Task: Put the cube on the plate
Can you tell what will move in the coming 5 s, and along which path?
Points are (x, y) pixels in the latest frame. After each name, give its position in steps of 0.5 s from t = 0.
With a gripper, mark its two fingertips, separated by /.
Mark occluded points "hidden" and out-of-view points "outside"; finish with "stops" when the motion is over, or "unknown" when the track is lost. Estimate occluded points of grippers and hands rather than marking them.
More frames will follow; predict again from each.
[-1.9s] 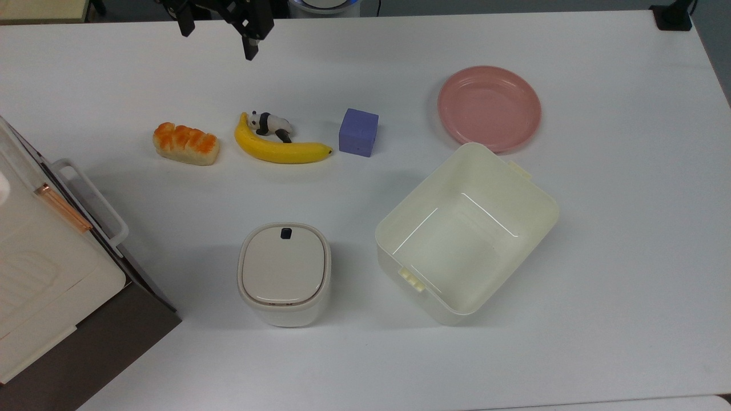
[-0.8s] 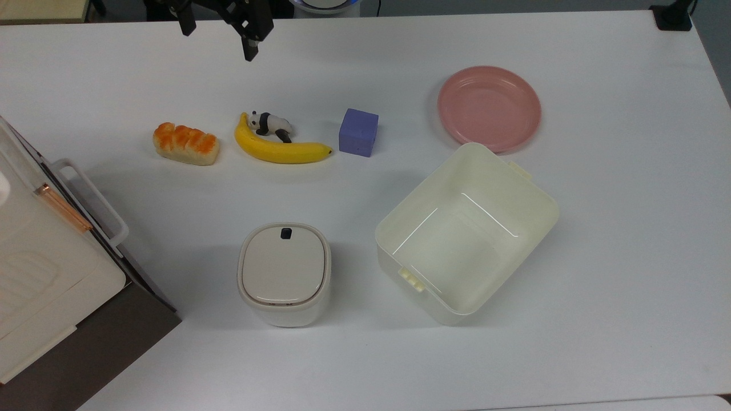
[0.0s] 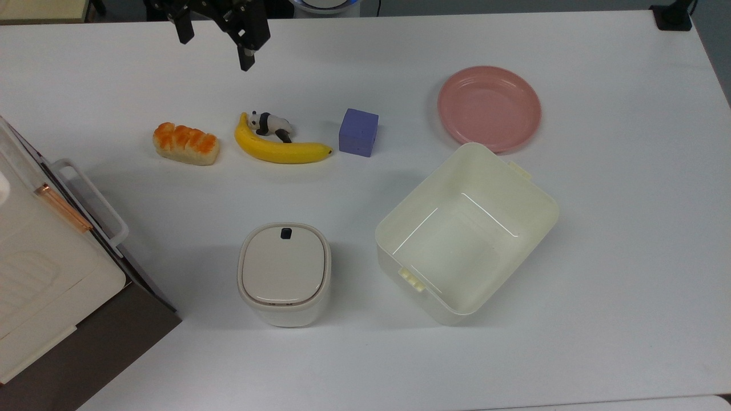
gripper: (190, 40)/(244, 66) (198, 28)/(252, 51) (204, 12)/(260, 35) outside/(267, 16) (223, 6)/(286, 20) (227, 14)/(289, 27) (233, 28)/(295, 38) (266, 46)/(325, 52) (298, 82)/(350, 93) (322, 97)/(370, 109) (343, 112)/(388, 125)

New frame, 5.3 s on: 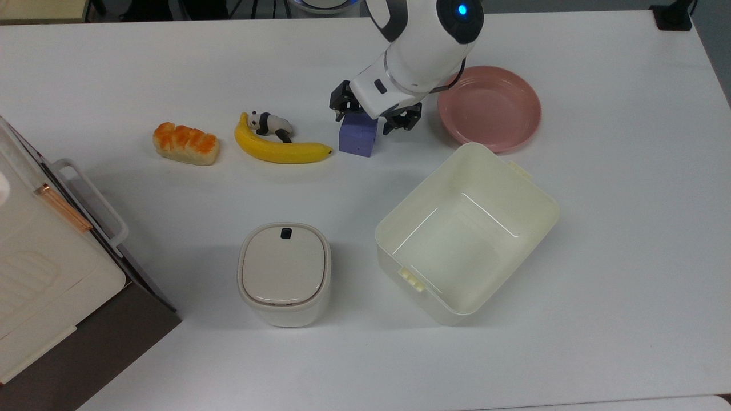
purple cube: (359, 132) (355, 132) (343, 129) (349, 125) (423, 98) (470, 86) (478, 92) (489, 109) stops
gripper: (341, 115)/(385, 128) (333, 116)/(375, 129) (329, 113)/(356, 123) (333, 110)/(361, 120) (406, 84)/(433, 92) (459, 72)/(484, 81) (467, 78)/(490, 89) (463, 72)/(503, 90) (450, 69)/(491, 88) (380, 43)/(432, 60) outside

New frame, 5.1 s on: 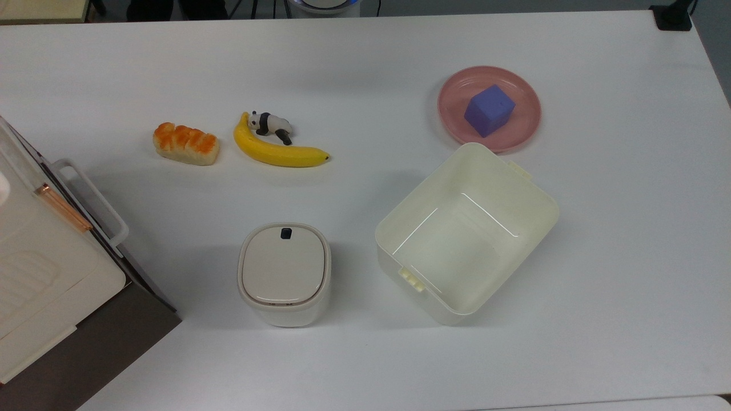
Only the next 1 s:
gripper: outside outside outside/(239, 1)

